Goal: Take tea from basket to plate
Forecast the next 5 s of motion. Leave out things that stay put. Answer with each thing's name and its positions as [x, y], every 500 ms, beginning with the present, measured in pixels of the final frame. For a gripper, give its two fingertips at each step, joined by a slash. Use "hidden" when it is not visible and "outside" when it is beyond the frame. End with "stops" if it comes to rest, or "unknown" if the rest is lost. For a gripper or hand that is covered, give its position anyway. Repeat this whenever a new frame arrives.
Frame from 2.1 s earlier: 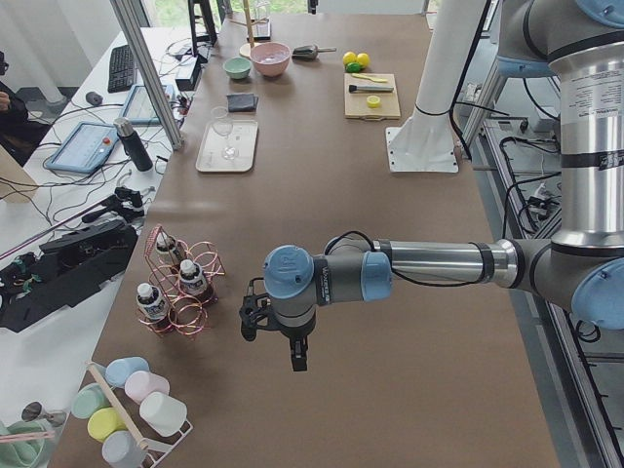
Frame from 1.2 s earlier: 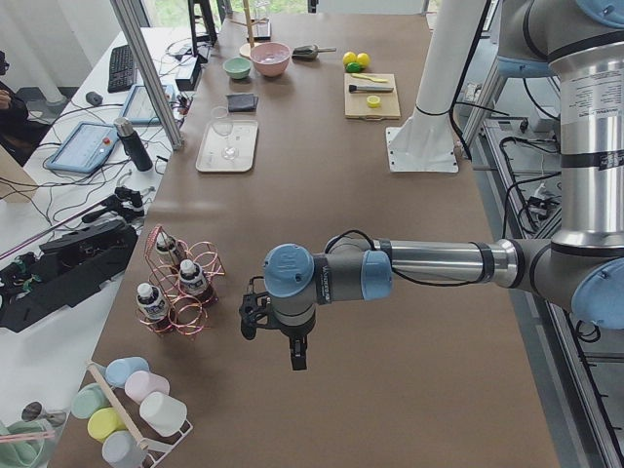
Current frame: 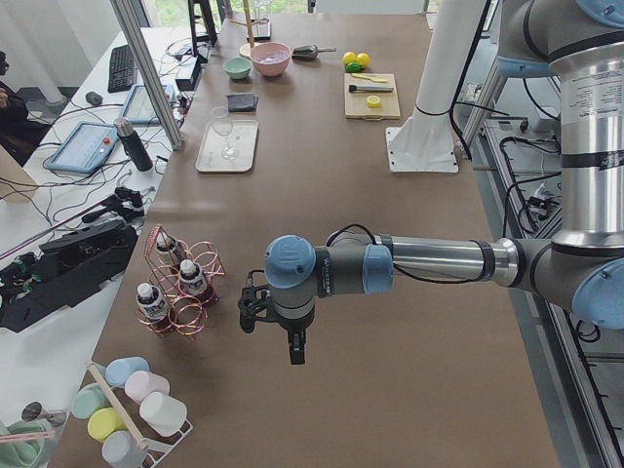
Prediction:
copper wire basket: [181, 285] [181, 285] [181, 285] [181, 285] [181, 285] [181, 285] [185, 277] [200, 247] [215, 217] [275, 164] [307, 135]
tea bottle with white cap: [173, 255] [173, 255] [173, 255] [173, 255] [173, 255] [173, 255] [176, 249] [187, 221] [199, 193] [260, 142] [293, 116]
tea bottle with white cap: [196, 284] [196, 284] [196, 284] [196, 284] [196, 284] [196, 284] [199, 276] [212, 245] [225, 214] [284, 162] [315, 134]
tea bottle with white cap: [155, 307] [155, 307] [155, 307] [155, 307] [155, 307] [155, 307] [159, 299] [175, 269] [191, 238] [254, 184] [288, 154]
robot's left gripper: [299, 355]/[296, 317] [287, 335]/[268, 303] [245, 303]/[216, 277] [174, 276]/[139, 254] [158, 256]/[120, 238] [159, 246]/[125, 231] [153, 248]/[129, 239] [142, 234]/[133, 231] [176, 180]/[167, 176] [258, 115]/[252, 112] [297, 79]/[291, 76]
robot's right gripper: [317, 11]/[320, 3] [313, 9]/[314, 2] [309, 23]/[304, 17] [299, 40]/[288, 34] [296, 47]/[280, 42] [298, 53]/[281, 48] [309, 64]/[289, 59] [315, 75]/[294, 71] [317, 76]/[295, 73] [318, 74]/[297, 71] [322, 67]/[301, 64]

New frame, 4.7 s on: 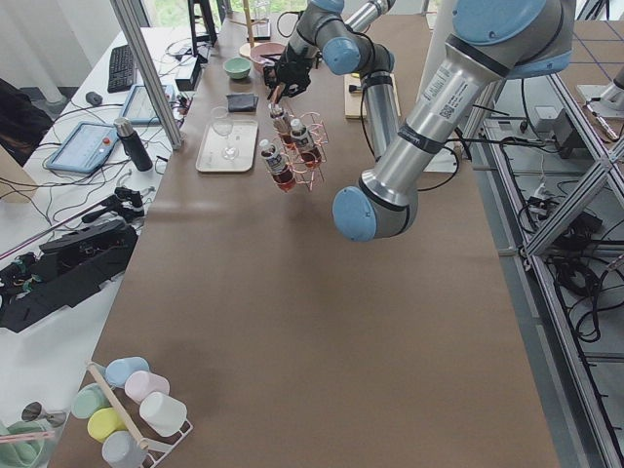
copper wire basket: [297, 145] [312, 130] [324, 116] [311, 117] [311, 121] [312, 124] [313, 127] [317, 129] stops
tea bottle with white cap: [283, 125] [298, 112] [311, 99] [299, 96] [299, 99] [299, 103] [300, 107] [303, 109] stops
tea bottle with white cap: [305, 144] [319, 129] [332, 115] [321, 115] [321, 118] [321, 121] [322, 123] [326, 123] stops
tea bottle with white cap: [277, 166] [293, 148] [307, 132] [296, 129] [296, 132] [296, 135] [298, 138] [302, 140] stops
robot's left gripper: [274, 104]/[268, 101] [304, 75]/[298, 72] [314, 72]/[308, 69] [313, 73]/[308, 70] [312, 80]/[307, 77] stops
robot's right gripper: [319, 71]/[298, 68] [323, 67]/[301, 64] [323, 67]/[302, 64] [324, 69]/[302, 66] [327, 73]/[306, 71] [327, 74]/[305, 72] [326, 81]/[304, 79] [318, 88]/[296, 86] [312, 92]/[290, 89] [313, 97]/[291, 94] [310, 100]/[295, 99]

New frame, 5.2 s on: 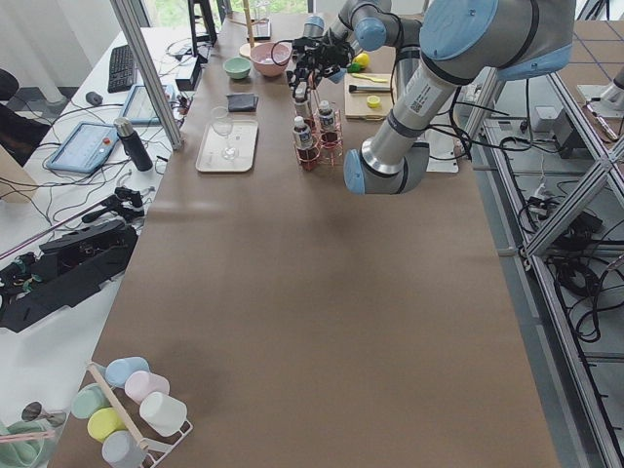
copper wire basket: [319, 132] [319, 132] [319, 132] [319, 132] [313, 138] [307, 144] [264, 165] [224, 205] [189, 250] [163, 287] [165, 295]
tea bottle with white cap: [303, 111] [294, 96] [286, 81] [277, 66] [251, 76] [225, 87] [224, 96] [228, 103] [232, 110] [235, 115] [235, 115]
tea bottle with white cap: [328, 125] [328, 125] [328, 125] [328, 125] [322, 133] [316, 141] [272, 164] [233, 204] [199, 249] [174, 284] [177, 291]
tea bottle with white cap: [304, 142] [304, 142] [304, 142] [304, 142] [296, 150] [288, 157] [241, 182] [196, 226] [158, 275] [130, 315] [134, 322]
robot's left gripper: [311, 84]/[305, 81] [311, 84]/[305, 81] [311, 84]/[305, 81] [311, 84]/[306, 81] [309, 83]/[303, 80] [301, 93]/[295, 89] [254, 118]/[248, 114] [173, 171]/[164, 168] [125, 233]/[115, 230] [125, 250]/[115, 248] [136, 253]/[123, 249]
robot's right gripper: [309, 101]/[297, 100] [306, 95]/[298, 94] [297, 68]/[288, 67] [266, 37]/[257, 36] [222, 37]/[216, 34] [214, 65]/[208, 60] [224, 90]/[219, 85] [230, 97]/[225, 92] [232, 99]/[227, 95] [234, 99]/[227, 93] [235, 88]/[221, 77]

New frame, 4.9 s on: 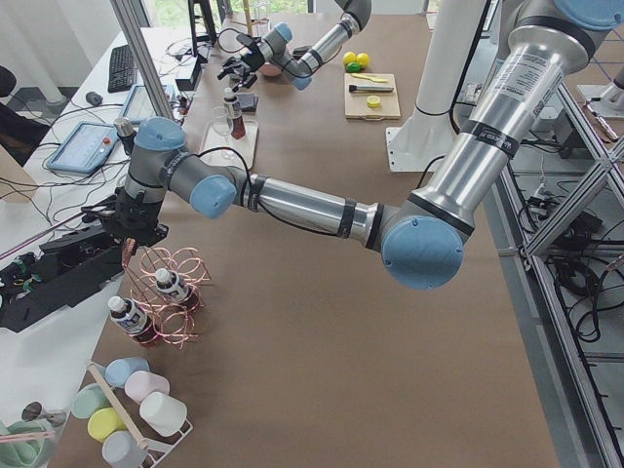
robot's left gripper: [133, 253]/[122, 250] [155, 252]/[116, 240] [175, 246]/[138, 233] [247, 254]/[223, 230] [299, 289]/[286, 262] [326, 331]/[326, 300] [338, 337]/[337, 303] [336, 339]/[334, 304] [334, 341]/[331, 306] [330, 345]/[329, 310] [323, 346]/[324, 310]
robot's right gripper: [235, 91]/[222, 80] [245, 67]/[229, 60] [270, 52]/[257, 50] [300, 40]/[295, 38] [307, 37]/[309, 32] [317, 30]/[318, 22] [332, 20]/[333, 11] [335, 17]/[336, 8] stops

